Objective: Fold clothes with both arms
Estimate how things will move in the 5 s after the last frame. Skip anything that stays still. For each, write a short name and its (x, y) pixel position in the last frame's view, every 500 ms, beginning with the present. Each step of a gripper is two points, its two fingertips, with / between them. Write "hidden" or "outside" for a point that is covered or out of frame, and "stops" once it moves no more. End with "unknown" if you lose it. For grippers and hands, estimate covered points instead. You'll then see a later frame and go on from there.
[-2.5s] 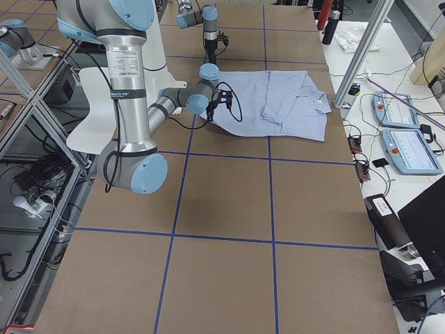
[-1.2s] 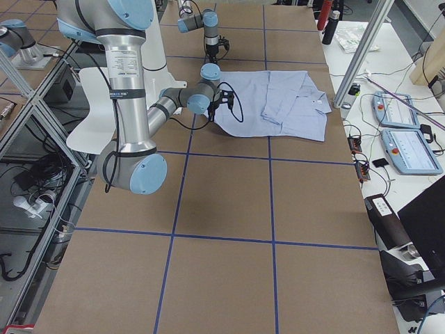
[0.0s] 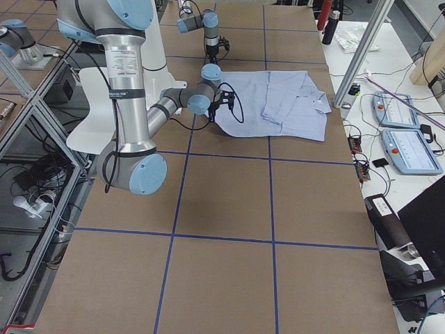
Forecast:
light blue shirt: (270, 104) (270, 104) (270, 104) (270, 104) (271, 104) (271, 104) (270, 103) (268, 102) (255, 101) (242, 99) (235, 98)
robot's left gripper: (213, 71)/(214, 74) (214, 72)/(214, 73) (214, 71)/(214, 73) (213, 71)/(214, 73) (212, 72)/(213, 73) (212, 72)/(212, 73) (212, 71)/(212, 71) (207, 61)/(207, 62) (197, 57)/(197, 57) (179, 54)/(179, 54) (180, 56)/(180, 56)
robot's right gripper: (212, 121)/(212, 122) (212, 122)/(212, 122) (212, 122)/(212, 122) (213, 122)/(213, 123) (213, 123)/(213, 123) (213, 123)/(213, 123) (214, 123)/(214, 123) (211, 118)/(211, 118) (196, 116)/(196, 117) (180, 114)/(180, 115) (186, 112)/(186, 113)

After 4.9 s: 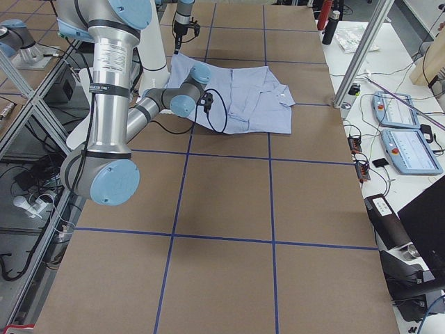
light blue shirt: (233, 98) (239, 99) (246, 99) (250, 99) (254, 98) (256, 97) (258, 97) (260, 97) stops
robot's left gripper: (177, 55)/(177, 55) (194, 55)/(194, 55) (211, 55)/(211, 55) (224, 55)/(225, 55) (239, 51)/(239, 51) (252, 54)/(252, 54) (263, 55)/(263, 55) (269, 54)/(269, 54) (273, 57)/(273, 57) stops
robot's right gripper: (180, 113)/(180, 114) (204, 111)/(204, 112) (223, 113)/(223, 114) (239, 107)/(239, 107) (254, 102)/(254, 102) (268, 101)/(268, 102) (281, 101)/(281, 102) (289, 107)/(289, 108) (290, 112)/(290, 112) stops

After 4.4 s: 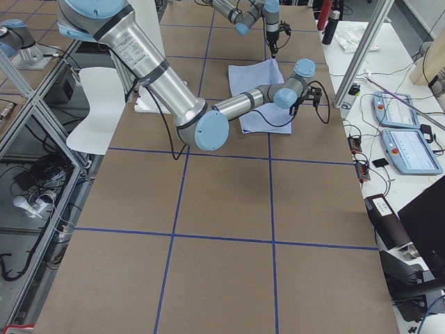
light blue shirt: (261, 97) (262, 98) (262, 99) (263, 99) (263, 99) (264, 99) (263, 99) (263, 99) (261, 101) (255, 107) (243, 113)
robot's left gripper: (273, 58)/(273, 59) (274, 59)/(274, 59) (273, 56)/(275, 60) (272, 52)/(276, 60) (272, 51)/(276, 58) (272, 50)/(276, 57) stops
robot's right gripper: (291, 114)/(291, 114) (291, 115)/(290, 115) (292, 112)/(291, 118) (290, 106)/(288, 121) (269, 110)/(267, 124) (254, 115)/(252, 130) (250, 119)/(248, 131) (248, 125)/(248, 126) (243, 127)/(243, 127) (231, 130)/(231, 130) (209, 133)/(209, 133)

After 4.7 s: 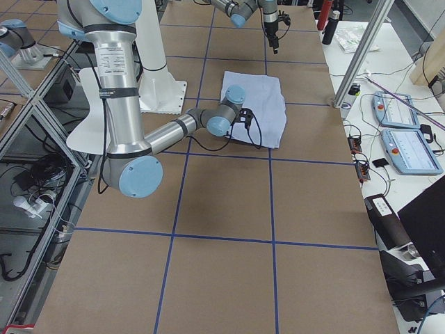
light blue shirt: (252, 109) (236, 116) (220, 122) (205, 129) stops
robot's left gripper: (271, 47)/(275, 54) (271, 47)/(275, 53) (270, 46)/(274, 52) (269, 45)/(273, 50) (262, 49)/(265, 55) (236, 62)/(239, 68) (219, 73)/(221, 78) (208, 79)/(209, 84) (209, 84)/(210, 88) stops
robot's right gripper: (224, 131)/(223, 132) (194, 132)/(194, 132) (163, 128)/(163, 128) (152, 131)/(152, 131) (170, 130)/(165, 139) (205, 119)/(198, 135) (229, 107)/(222, 125) (233, 105)/(227, 123) stops

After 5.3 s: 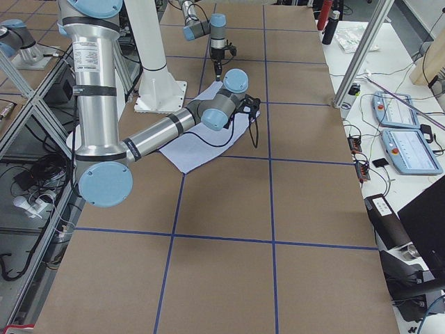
light blue shirt: (207, 127) (222, 121) (237, 115) (248, 111) (257, 108) stops
robot's left gripper: (217, 82)/(217, 82) (243, 79)/(243, 80) (270, 80)/(271, 80) (291, 81)/(291, 82) (300, 80)/(300, 80) (301, 79)/(301, 80) (297, 73)/(299, 78) (277, 66)/(279, 70) (250, 64)/(252, 68) (225, 76)/(227, 82) (215, 81)/(217, 87)
robot's right gripper: (234, 107)/(227, 125) (234, 107)/(228, 125) (236, 108)/(229, 126) (238, 109)/(231, 127) (239, 109)/(232, 127) (239, 109)/(233, 126) (242, 104)/(236, 122) (244, 100)/(239, 118) stops

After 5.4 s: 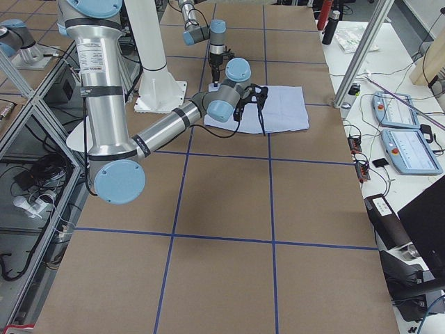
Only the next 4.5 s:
robot's right gripper: (245, 101)/(240, 119) (245, 101)/(240, 119) (245, 102)/(239, 120) (239, 104)/(234, 120) (228, 103)/(221, 117) (219, 99)/(210, 109) (217, 107)/(207, 116) (214, 110)/(204, 118) (211, 113)/(201, 121) (210, 114)/(201, 121)

